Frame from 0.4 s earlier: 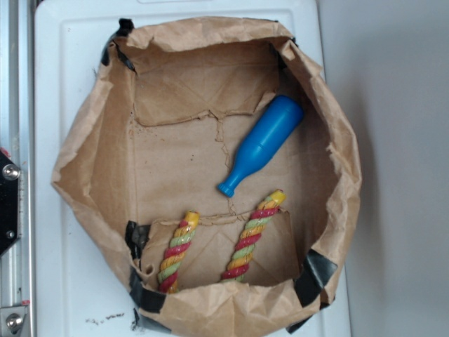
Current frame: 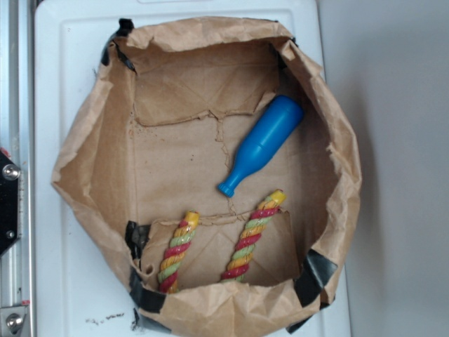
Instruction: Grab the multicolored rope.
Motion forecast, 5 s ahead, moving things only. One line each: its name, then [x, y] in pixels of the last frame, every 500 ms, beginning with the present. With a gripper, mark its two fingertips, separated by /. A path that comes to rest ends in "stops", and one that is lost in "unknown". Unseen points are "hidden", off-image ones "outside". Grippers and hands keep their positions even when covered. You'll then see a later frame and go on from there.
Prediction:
black robot gripper: outside outside [154, 211]/[224, 279] [158, 151]/[239, 235] [163, 131]/[248, 223] [154, 119]/[235, 206] [132, 100]/[199, 167] [146, 142]/[204, 203] [177, 171]/[232, 235] [199, 200]/[252, 265] [196, 221]/[246, 282]

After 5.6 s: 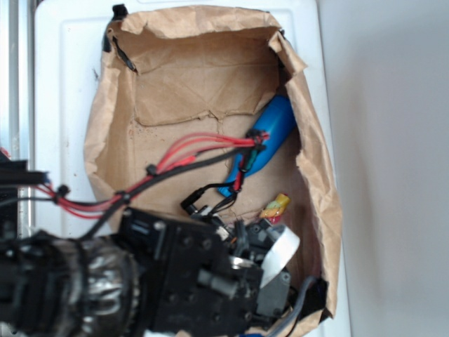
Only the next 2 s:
multicolored twisted rope: [218, 258] [215, 256] [220, 258] [236, 219] [226, 171]
black robot gripper: [217, 230]/[261, 288] [234, 227]/[261, 254] [248, 232]/[268, 247] [267, 178]/[290, 193] [250, 127]/[276, 143]

